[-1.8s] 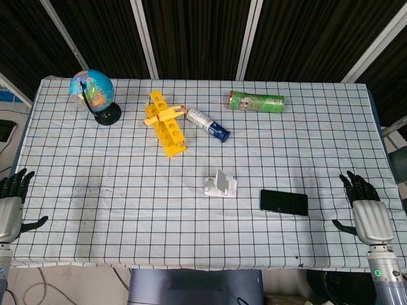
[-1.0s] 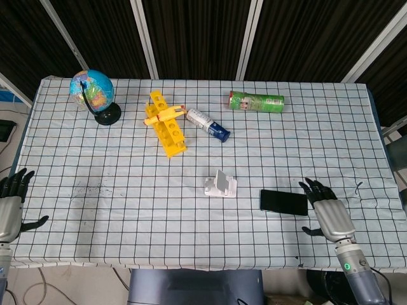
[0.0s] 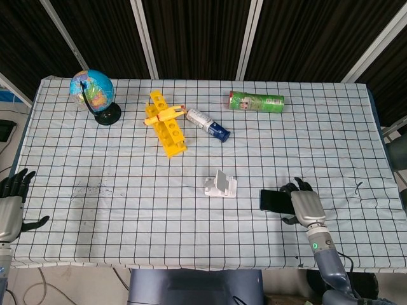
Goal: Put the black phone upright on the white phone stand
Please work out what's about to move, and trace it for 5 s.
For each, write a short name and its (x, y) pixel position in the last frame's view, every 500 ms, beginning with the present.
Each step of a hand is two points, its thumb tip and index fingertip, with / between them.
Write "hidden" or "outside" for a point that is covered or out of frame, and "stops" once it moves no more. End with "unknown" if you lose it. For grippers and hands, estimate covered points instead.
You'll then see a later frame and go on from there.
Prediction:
black phone: (284, 203) (284, 203) (284, 202) (284, 201) (284, 201) (285, 201) (288, 201) (293, 193) (271, 178) (250, 176) (233, 173)
right robot hand: (282, 219)/(280, 191) (284, 217)/(283, 187) (282, 213)/(283, 187) (282, 213)/(283, 188) (282, 212)/(284, 189) (283, 213)/(285, 190) (286, 213)/(288, 190) (291, 207)/(295, 182) (267, 194)/(273, 169) (246, 191)/(253, 168) (229, 188)/(236, 166)

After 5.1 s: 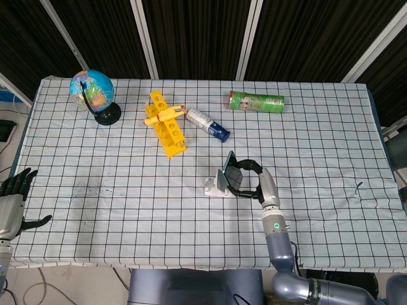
black phone: (233, 172) (230, 170) (231, 172) (231, 173) (230, 172) (229, 173) (227, 175) (226, 176) (226, 176) (224, 177) (223, 178)
right robot hand: (228, 186)/(235, 165) (225, 184)/(232, 165) (227, 186)/(233, 166) (226, 186)/(233, 166) (225, 186)/(232, 166) (224, 186)/(231, 167) (223, 188)/(229, 168) (223, 189)/(228, 168) (223, 189)/(228, 168) (221, 191)/(227, 169) (220, 192)/(226, 170)

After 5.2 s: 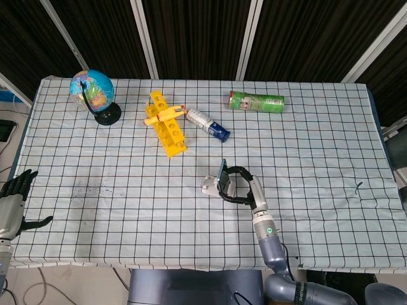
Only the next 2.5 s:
right robot hand: (219, 193)/(226, 170) (219, 194)/(226, 170) (218, 194)/(226, 170) (218, 195)/(230, 167) (227, 200)/(248, 174) (259, 203)/(282, 174)

